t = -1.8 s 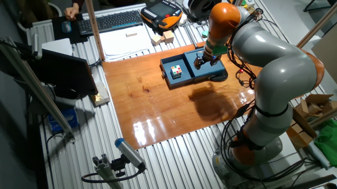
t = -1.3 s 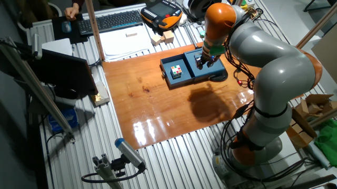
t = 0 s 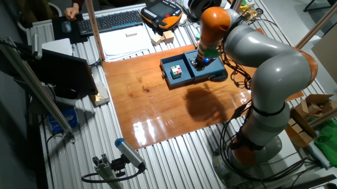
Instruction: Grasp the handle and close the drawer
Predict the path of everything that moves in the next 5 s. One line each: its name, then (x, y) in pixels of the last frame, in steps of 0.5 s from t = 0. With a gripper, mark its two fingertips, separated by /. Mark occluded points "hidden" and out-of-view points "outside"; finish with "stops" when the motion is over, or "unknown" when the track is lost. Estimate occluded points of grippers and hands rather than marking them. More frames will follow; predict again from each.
gripper: (198, 69)/(198, 69) (193, 72)/(193, 72) (191, 72)/(191, 72) (188, 72)/(188, 72) (187, 72)/(187, 72) (186, 72)/(186, 72) (186, 72)/(186, 72) (186, 72)/(186, 72) (182, 71)/(182, 71) (173, 72)/(173, 72) (168, 72)/(168, 72)

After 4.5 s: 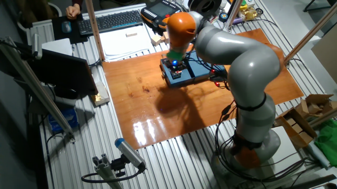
gripper: (175, 71)/(175, 71) (169, 72)/(169, 72) (167, 72)/(167, 72) (167, 72)/(167, 72) (167, 72)/(167, 72) (164, 72)/(164, 72) (163, 71)/(163, 71) (162, 71)/(162, 71) (159, 72)/(159, 72) (158, 72)/(158, 72) (157, 71)/(160, 74)

